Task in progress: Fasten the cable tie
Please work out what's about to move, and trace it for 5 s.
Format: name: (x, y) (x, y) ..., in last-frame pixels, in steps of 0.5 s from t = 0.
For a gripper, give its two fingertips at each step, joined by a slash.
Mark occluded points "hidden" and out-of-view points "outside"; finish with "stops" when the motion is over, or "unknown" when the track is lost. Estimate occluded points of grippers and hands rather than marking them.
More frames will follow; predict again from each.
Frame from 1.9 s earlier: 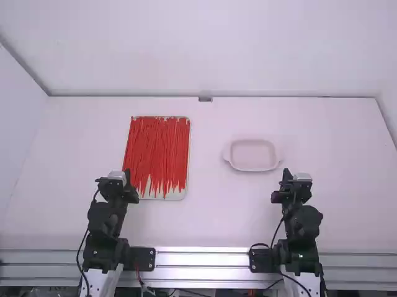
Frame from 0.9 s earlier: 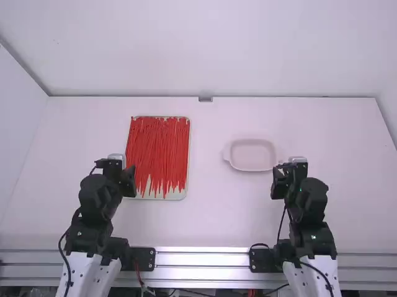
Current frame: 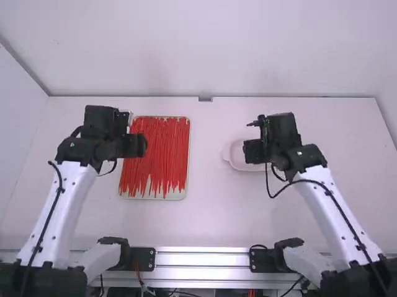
robot's left gripper: (125, 145)/(147, 144) (129, 132)/(155, 131) (127, 117)/(153, 116) (134, 116)/(159, 115) (132, 124)/(153, 120) (138, 129)/(154, 125) (142, 126)/(151, 124) (141, 125)/(149, 123) stops
robot's right gripper: (244, 148)/(266, 143) (227, 146)/(253, 139) (225, 144)/(253, 135) (226, 144)/(253, 136) stops

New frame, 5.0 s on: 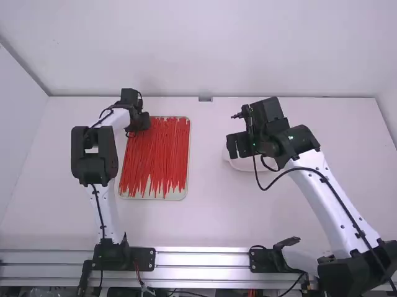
red cable tie: (133, 155) (133, 155) (133, 154) (133, 153) (133, 136) (129, 110) (128, 100) (136, 105) (148, 126) (150, 146) (147, 145)
robot's left gripper: (141, 125)/(147, 124) (142, 126)/(146, 126) (143, 127)/(144, 127) (143, 127)/(143, 127) (140, 109)/(140, 109) (127, 64)/(127, 64) (131, 55)/(131, 55) (139, 64)/(139, 64) (151, 89)/(151, 89) (154, 113)/(154, 113) (147, 115)/(147, 115)
robot's right gripper: (227, 145)/(255, 137) (227, 145)/(255, 137) (228, 145)/(255, 137) (228, 144)/(255, 137) (227, 142)/(255, 134) (230, 139)/(258, 132) (237, 136)/(265, 130) (231, 140)/(258, 133) (231, 146)/(259, 138) stops

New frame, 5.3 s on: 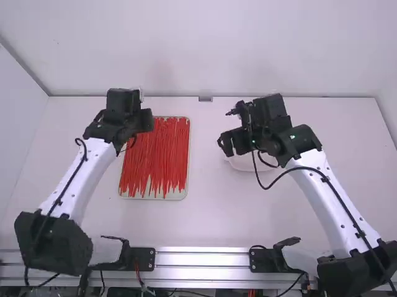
red cable tie: (145, 145) (161, 135) (182, 131) (192, 123) (200, 116) (206, 112) (208, 112) (210, 108) (210, 95) (207, 82) (205, 81)
robot's left gripper: (149, 118)/(149, 118) (166, 92)/(166, 92) (188, 85)/(188, 85) (191, 78)/(191, 78) (196, 71)/(196, 72) (193, 60)/(194, 80) (209, 71)/(205, 88) (214, 80)/(214, 80) (212, 64)/(212, 64) (204, 47)/(204, 47) (203, 41)/(203, 41)
robot's right gripper: (219, 142)/(244, 132) (196, 137)/(211, 117) (190, 135)/(195, 104) (189, 124)/(192, 103) (193, 110)/(193, 110) (202, 107)/(202, 107) (203, 108)/(203, 108) (204, 107)/(204, 107) (204, 112)/(205, 104) (204, 120)/(206, 111) (205, 121)/(205, 121)

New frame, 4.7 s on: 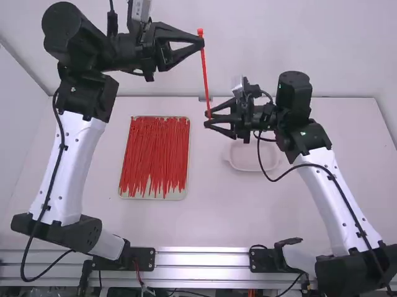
red cable tie: (206, 79) (208, 79) (228, 63) (260, 44) (267, 52) (269, 61) (250, 67) (281, 30) (262, 42) (229, 53) (210, 59)
robot's left gripper: (203, 42)/(203, 42) (203, 37)/(203, 47) (198, 32)/(207, 55) (192, 23)/(206, 43) (188, 18)/(205, 36) (190, 20)/(207, 36) (195, 27)/(212, 41) (193, 26)/(211, 39) (190, 24)/(210, 35) (189, 21)/(209, 31) (193, 23)/(204, 28)
robot's right gripper: (205, 123)/(205, 115) (205, 121)/(205, 121) (221, 108)/(221, 108) (254, 82)/(254, 82) (265, 91)/(265, 91) (266, 102)/(266, 102) (255, 105)/(255, 105) (277, 63)/(277, 63) (269, 80)/(269, 80) (243, 88)/(243, 88) (226, 94)/(226, 94)

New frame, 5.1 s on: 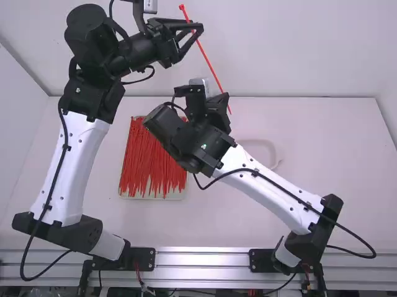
red cable tie: (207, 59) (205, 59) (203, 60) (199, 71) (197, 81) (204, 88) (209, 87) (211, 84) (212, 80) (207, 75) (206, 74)
robot's left gripper: (194, 23)/(202, 27) (197, 24)/(197, 24) (190, 22)/(190, 22) (186, 36)/(186, 36) (199, 54)/(199, 54) (207, 61)/(207, 61) (212, 57)/(212, 57) (214, 52)/(214, 52) (214, 47)/(214, 50) (212, 30)/(212, 44) (208, 28)/(207, 36)
robot's right gripper: (226, 94)/(226, 94) (227, 94)/(227, 94) (192, 116)/(224, 107) (209, 126)/(254, 109) (225, 131)/(264, 95) (217, 119)/(244, 81) (221, 115)/(224, 85) (210, 111)/(209, 102) (208, 99)/(208, 99) (202, 97)/(202, 97) (202, 94)/(202, 94)

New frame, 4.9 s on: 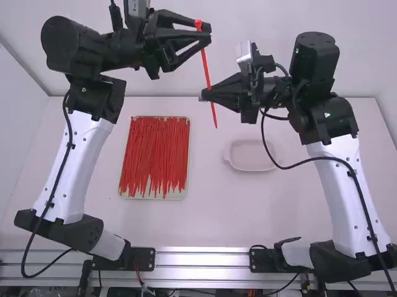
red cable tie: (207, 74) (205, 72) (202, 71) (195, 78) (188, 91) (182, 98) (178, 103) (192, 106) (195, 104) (191, 105) (184, 101)
robot's left gripper: (209, 28)/(209, 38) (208, 30)/(207, 33) (209, 31)/(209, 31) (194, 32)/(194, 32) (195, 54)/(195, 54) (175, 58)/(175, 58) (176, 57)/(176, 57) (189, 58)/(189, 58) (193, 59)/(193, 59) (187, 64)/(187, 64) (175, 56)/(175, 56)
robot's right gripper: (203, 95)/(203, 95) (201, 92)/(201, 92) (200, 102)/(202, 81) (221, 119)/(225, 84) (222, 129)/(226, 92) (222, 134)/(218, 96) (213, 136)/(199, 105) (211, 128)/(205, 96) (202, 131)/(197, 97) (194, 128)/(190, 98) (192, 128)/(188, 98)

